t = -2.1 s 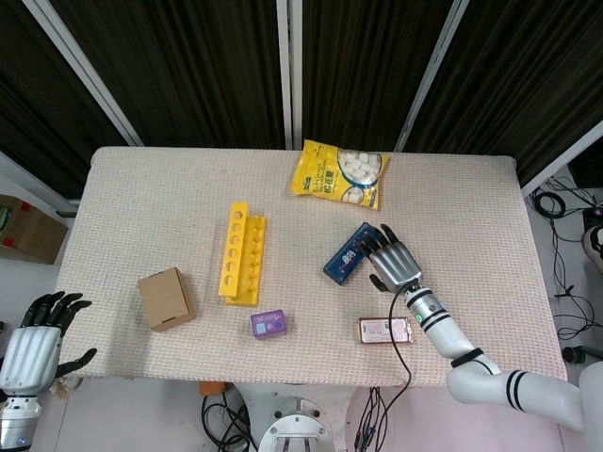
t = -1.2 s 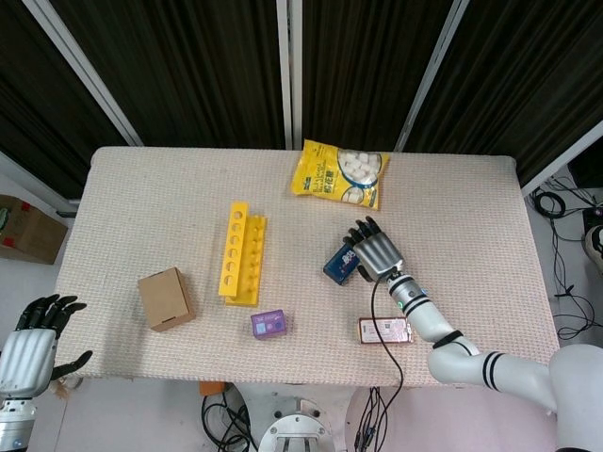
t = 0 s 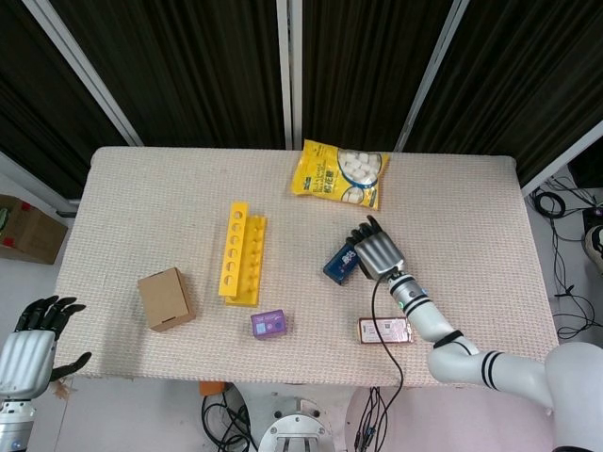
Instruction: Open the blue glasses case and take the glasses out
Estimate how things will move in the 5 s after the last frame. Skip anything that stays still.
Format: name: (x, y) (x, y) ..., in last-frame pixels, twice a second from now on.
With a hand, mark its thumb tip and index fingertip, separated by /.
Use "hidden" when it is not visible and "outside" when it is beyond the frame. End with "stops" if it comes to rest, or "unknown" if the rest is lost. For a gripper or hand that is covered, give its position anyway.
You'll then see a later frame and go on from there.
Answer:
blue glasses case: (351, 253) (349, 253) (340, 250) (340, 250) (343, 253) (364, 264) (383, 272) (381, 276) (376, 280) stops
thin-framed glasses: hidden hidden (349, 260) (349, 260) (353, 260) (376, 260) (388, 257) (383, 261) (378, 265) stops
right robot hand: (359, 262)/(347, 240) (355, 256)/(342, 235) (339, 247)/(325, 224) (361, 278)/(348, 263) (357, 283)/(346, 269) (396, 276)/(387, 261) (405, 256)/(397, 239) (379, 256)/(370, 241) (373, 264)/(365, 243) (375, 260)/(370, 243) (376, 257)/(371, 241)

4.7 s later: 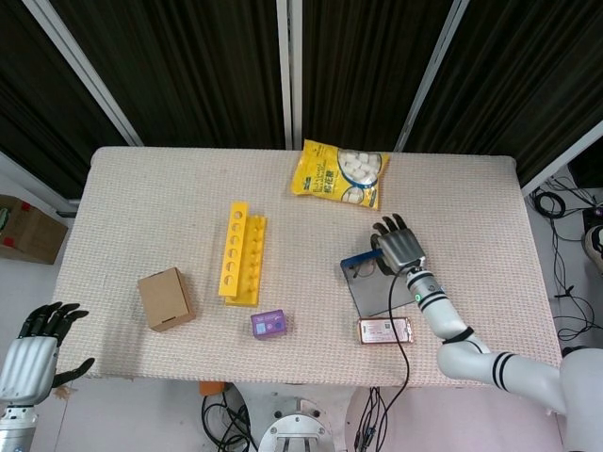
blue glasses case: (376, 279) (375, 278) (366, 262) (359, 249) stops
thin-framed glasses: (378, 265) (376, 263) (367, 252) (362, 251) (368, 270) (368, 270) (368, 270) (368, 270) (337, 283) (296, 291) (301, 285)
right robot hand: (377, 257)/(372, 242) (375, 256)/(370, 241) (368, 241)/(365, 226) (363, 229)/(360, 213) (363, 235)/(355, 198) (371, 262)/(364, 240) (371, 269)/(367, 255) (368, 267)/(366, 257) (337, 282)/(332, 269) (296, 290)/(288, 277) (303, 286)/(278, 254)

